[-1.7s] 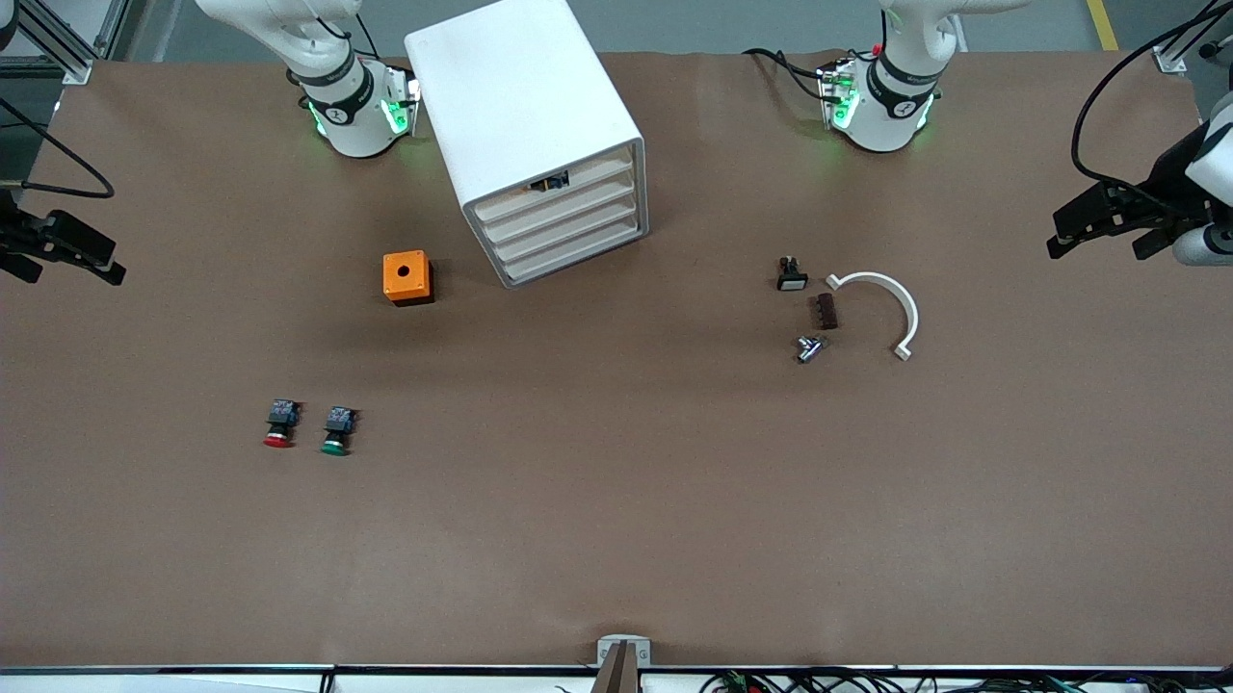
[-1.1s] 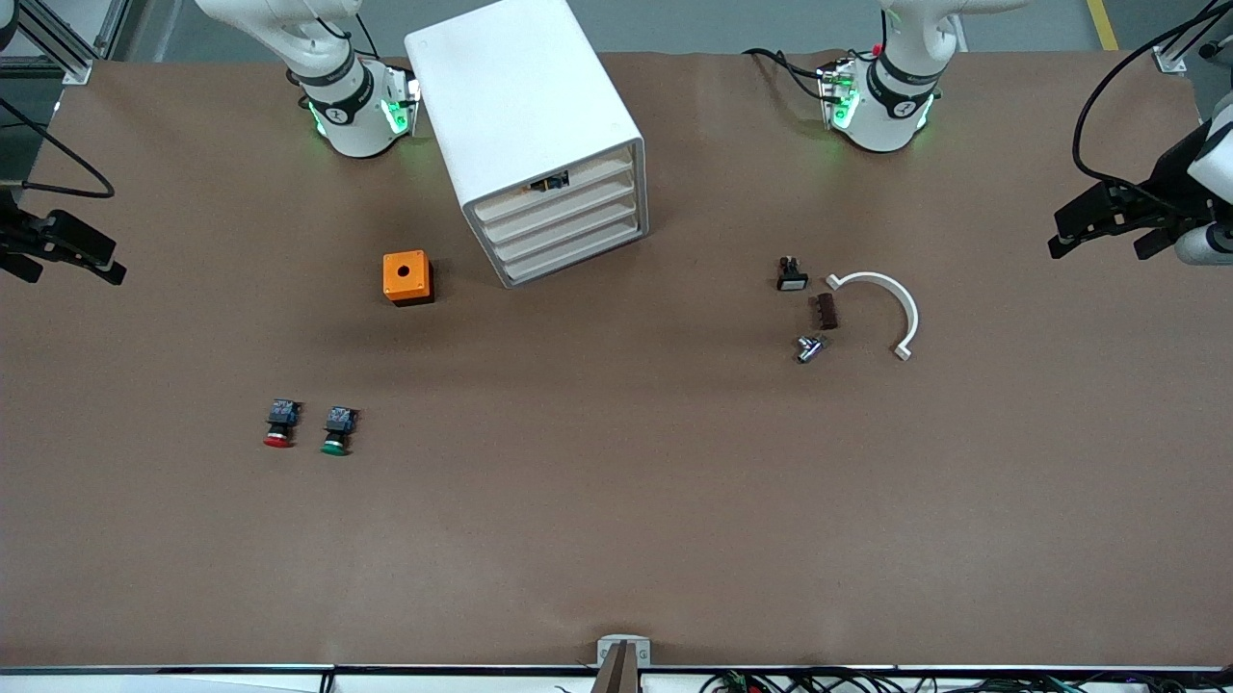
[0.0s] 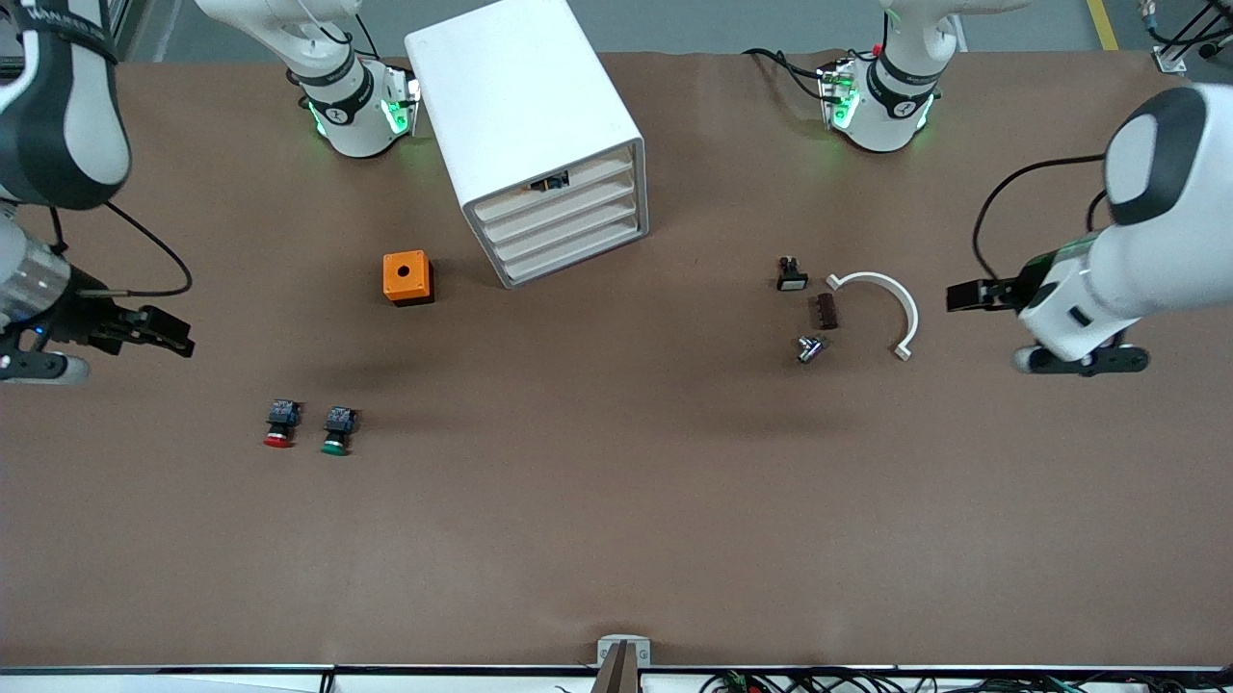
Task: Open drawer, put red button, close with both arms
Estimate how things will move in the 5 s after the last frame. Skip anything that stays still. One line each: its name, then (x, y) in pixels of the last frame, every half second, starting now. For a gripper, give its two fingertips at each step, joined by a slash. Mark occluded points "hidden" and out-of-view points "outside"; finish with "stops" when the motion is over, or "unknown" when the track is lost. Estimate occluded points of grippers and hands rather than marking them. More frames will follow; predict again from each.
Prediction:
red push button: (281, 423) (281, 423) (281, 423) (281, 423) (281, 423) (281, 423) (282, 419) (284, 401) (286, 382) (292, 361) (312, 328)
robot's left gripper: (952, 305)/(1017, 303) (860, 312)/(919, 295) (768, 324)/(806, 278) (722, 322)/(742, 270) (668, 285)/(677, 238) (636, 260)/(640, 217) (618, 239)/(620, 216) (600, 218)/(602, 196) (588, 193)/(588, 183) (588, 193)/(589, 187) (597, 210)/(597, 205)
robot's right gripper: (119, 347)/(185, 349) (178, 378)/(237, 381) (213, 404)/(266, 407) (241, 409)/(289, 416) (253, 411)/(297, 417) (274, 415)/(294, 419) (273, 411)/(293, 414) (249, 397)/(270, 401) (261, 375)/(283, 382) (295, 336)/(317, 348) (313, 301)/(335, 317)

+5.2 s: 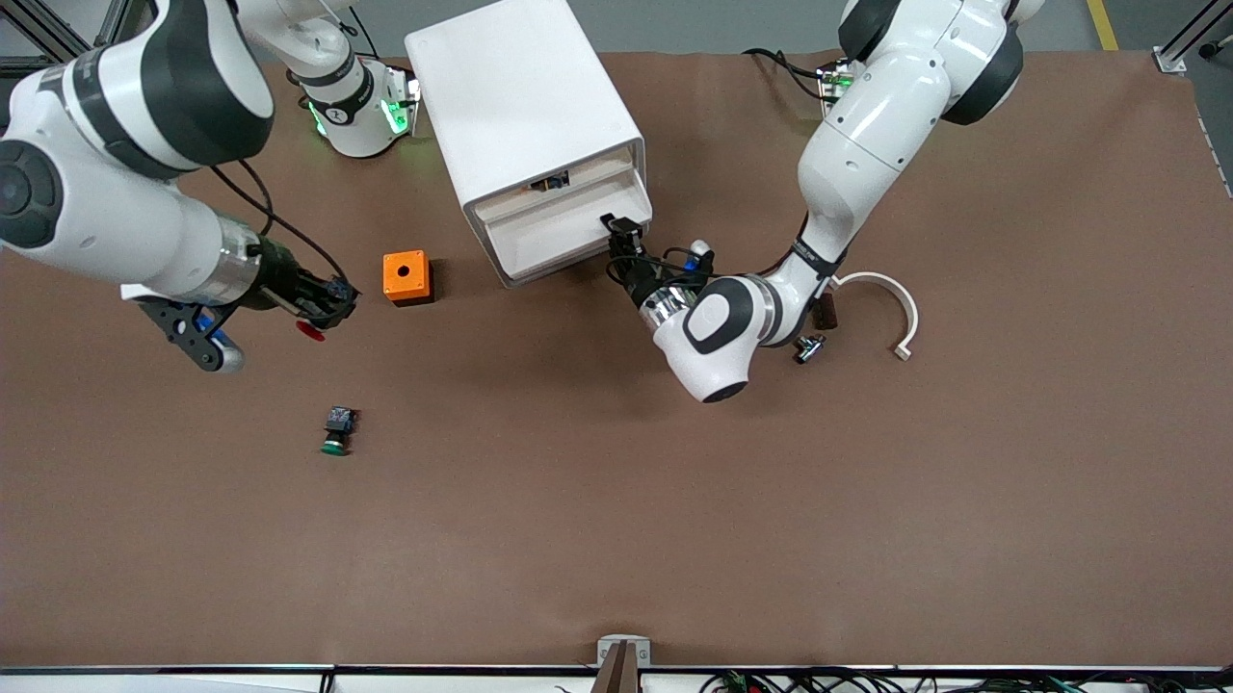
red push button: (320, 316) (387, 289) (478, 277) (517, 275) (555, 273) (584, 272) stops
white drawer: (555, 196) (570, 227) stops
robot's left gripper: (604, 221)/(604, 216) (621, 250)/(622, 244) (629, 262)/(630, 252) (627, 290)/(639, 251) (633, 315)/(661, 269) (658, 354)/(695, 312) (650, 378)/(692, 343) (642, 385)/(689, 354) (623, 377)/(673, 350) (588, 347)/(639, 324) (574, 323)/(624, 302)
robot's right gripper: (330, 289)/(350, 307) (396, 260)/(413, 281) (493, 255)/(505, 277) (551, 247)/(562, 267) (580, 254)/(589, 274) (590, 258)/(598, 277) (581, 258)/(595, 292) (513, 267)/(543, 312) (385, 294)/(431, 331) (275, 315)/(328, 343) (170, 302)/(231, 316)

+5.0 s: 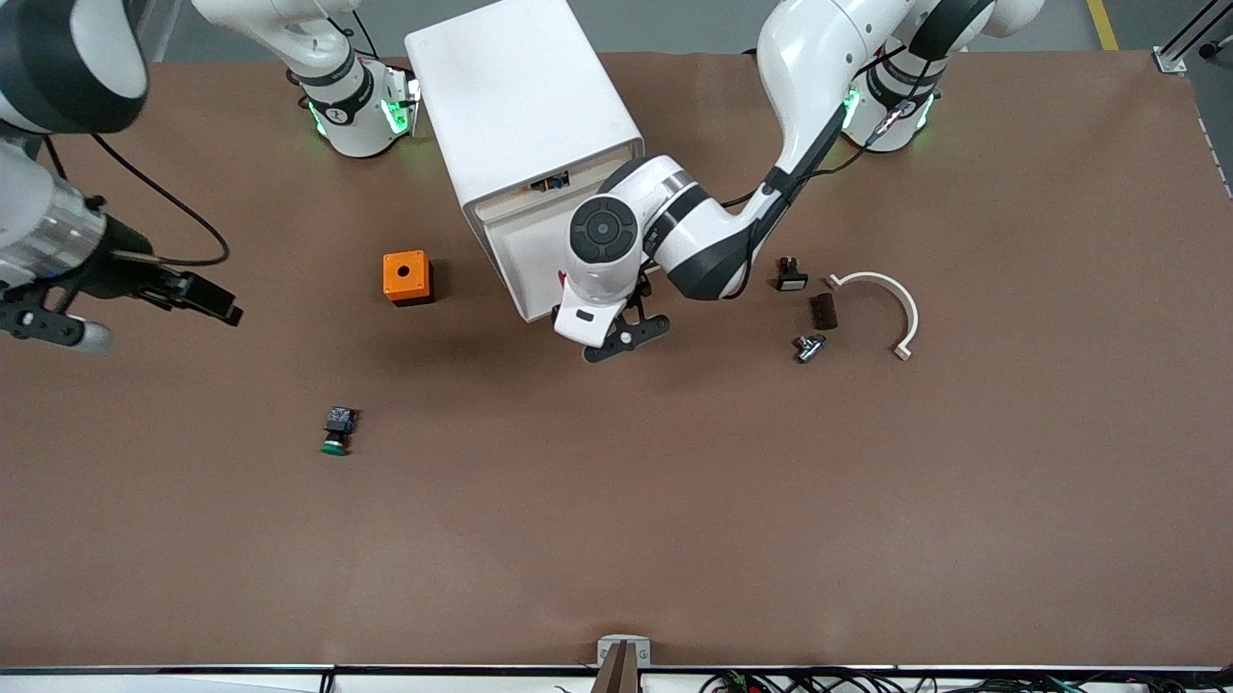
red push button: (584, 273) hidden hidden (551, 206) stops
white drawer: (574, 237) (563, 215) (551, 191) (543, 175) stops
robot's left gripper: (575, 325)/(625, 303) (559, 299)/(607, 277) (543, 274)/(589, 251) (531, 255)/(576, 231) (527, 251)/(571, 226) (524, 249)/(568, 223) (548, 294)/(593, 265) (664, 330)/(718, 300) (857, 287)/(923, 277) (1014, 257)/(1080, 262) (1013, 264)/(1082, 269)
robot's right gripper: (176, 303)/(237, 318) (115, 275)/(185, 280) (111, 262)/(182, 265) (96, 267)/(169, 271) (82, 291)/(156, 297) (76, 294)/(150, 300) (62, 293)/(135, 301) stops

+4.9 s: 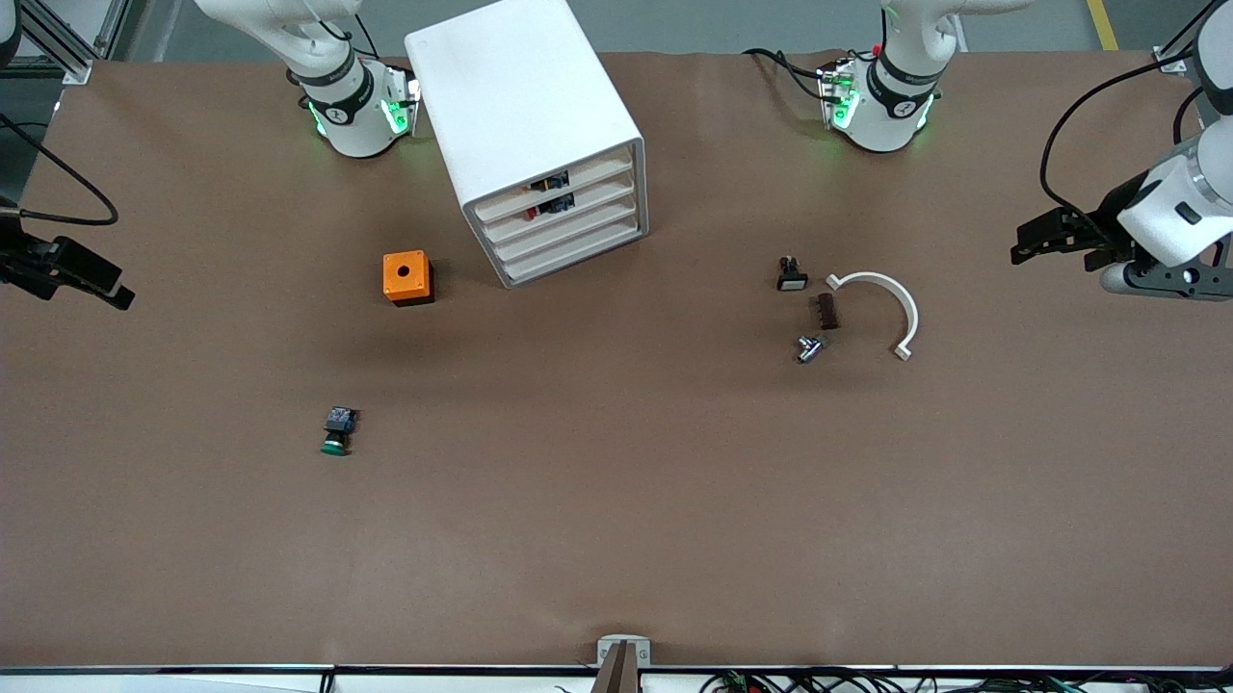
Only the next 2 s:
robot's left gripper: (1015, 260)/(1083, 265) (1035, 256)/(1111, 261) (1051, 239)/(1130, 242) stops

